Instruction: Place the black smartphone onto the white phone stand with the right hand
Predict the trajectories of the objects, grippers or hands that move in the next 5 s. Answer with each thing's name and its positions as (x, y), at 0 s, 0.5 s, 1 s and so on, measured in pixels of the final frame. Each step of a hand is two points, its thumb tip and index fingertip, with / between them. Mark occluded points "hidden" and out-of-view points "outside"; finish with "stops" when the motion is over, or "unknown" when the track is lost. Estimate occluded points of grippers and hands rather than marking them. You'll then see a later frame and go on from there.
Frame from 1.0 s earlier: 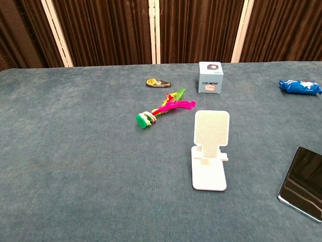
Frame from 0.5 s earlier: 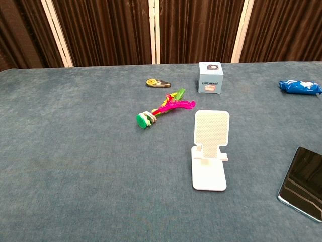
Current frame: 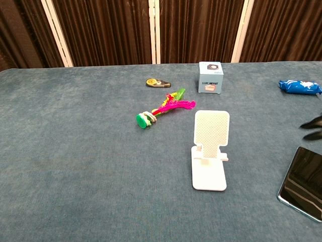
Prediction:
black smartphone: (309, 182) (309, 182) (309, 182) (309, 182) (313, 183) (313, 162) (313, 125) (271, 94) (235, 94) (216, 104) (213, 108)
right robot hand: (321, 161)/(302, 138) (321, 180)/(273, 169) (321, 188)/(268, 182) (321, 189)/(266, 184) (321, 187)/(267, 181) (321, 174)/(283, 164) (321, 143)/(282, 135) (283, 115)/(238, 116) (250, 119)/(203, 126) (235, 132)/(188, 142) (232, 135)/(187, 144)

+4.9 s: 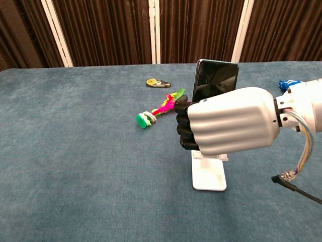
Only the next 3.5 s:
black smartphone: (212, 107) (215, 112) (215, 116) (212, 116) (210, 116) stops
right robot hand: (232, 134)/(186, 144) (234, 139)/(189, 147) (234, 142)/(189, 150) (231, 142)/(186, 151) (231, 141)/(183, 149) (236, 136)/(182, 142) (269, 93)/(206, 87) (321, 40)/(313, 22)

